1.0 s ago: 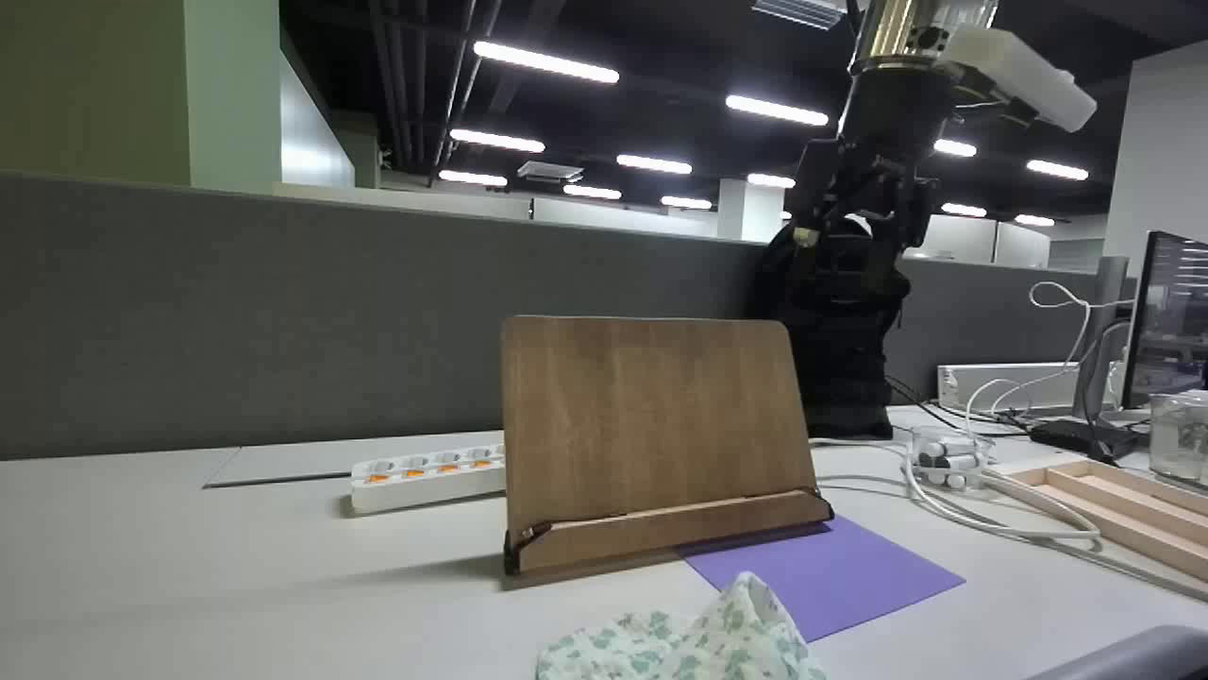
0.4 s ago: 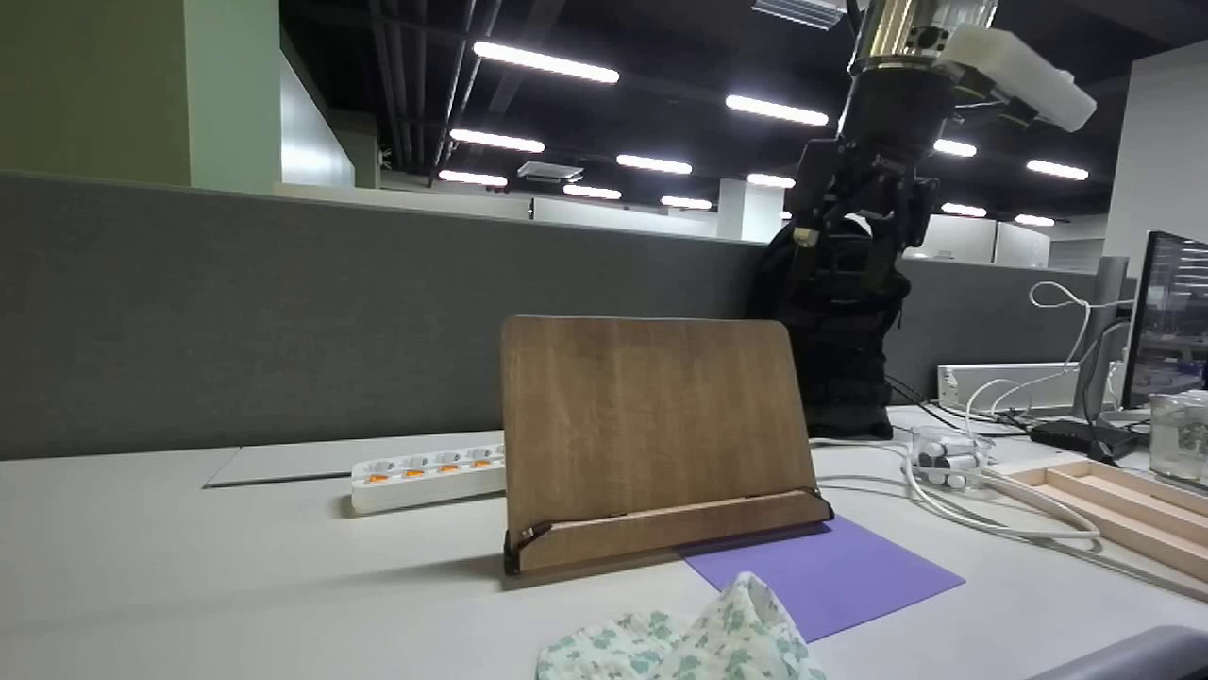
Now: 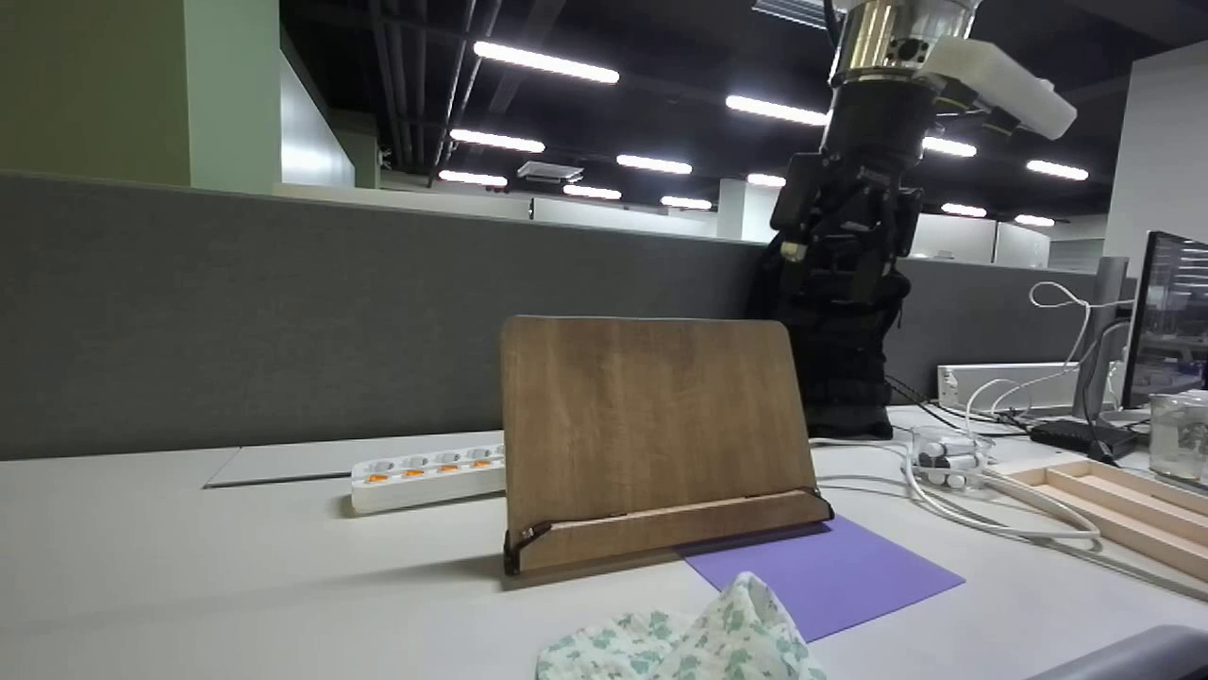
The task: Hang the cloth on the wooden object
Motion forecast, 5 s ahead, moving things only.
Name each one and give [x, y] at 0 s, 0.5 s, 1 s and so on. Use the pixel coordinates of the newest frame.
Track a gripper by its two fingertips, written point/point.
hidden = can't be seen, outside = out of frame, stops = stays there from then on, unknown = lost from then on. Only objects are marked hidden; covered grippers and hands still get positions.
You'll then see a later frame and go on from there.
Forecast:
green patterned cloth: [691, 646] [691, 646] [691, 646] [691, 646] [691, 646] [691, 646] [691, 646] [691, 646] [691, 646] [658, 567] [625, 431]
gripper: [858, 299]/[796, 291] [809, 373]/[739, 385] [805, 433]/[736, 458] [797, 470]/[729, 502] [794, 523]/[728, 571] [818, 568]/[751, 634] [827, 641]/outside outside [719, 660]/[717, 661] [644, 458]/[643, 458] [630, 301]/[629, 301]

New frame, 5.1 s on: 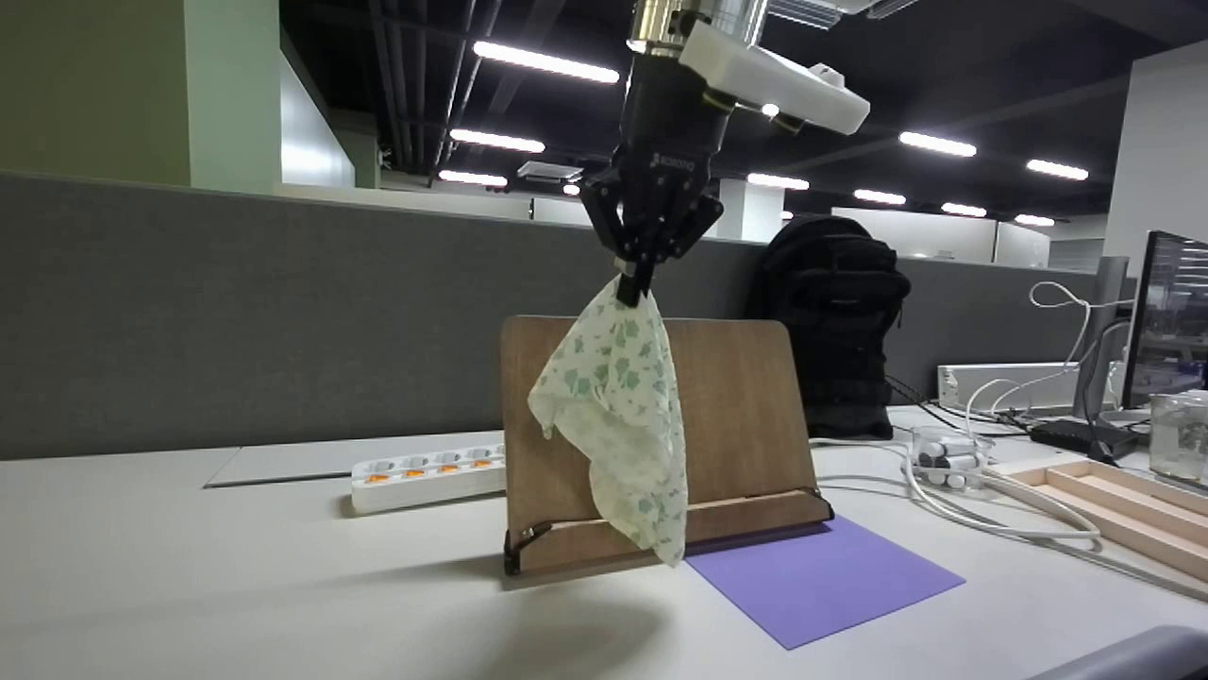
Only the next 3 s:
green patterned cloth: [621, 412] [621, 365] [629, 345] [639, 333] [649, 321] [658, 350] [666, 369]
gripper: [630, 300]/[629, 300] [631, 260]/[630, 260] [662, 210]/[661, 210] [638, 212]/[637, 212] [623, 231]/[622, 231] [619, 241]/[607, 240] [626, 238]/[579, 234]

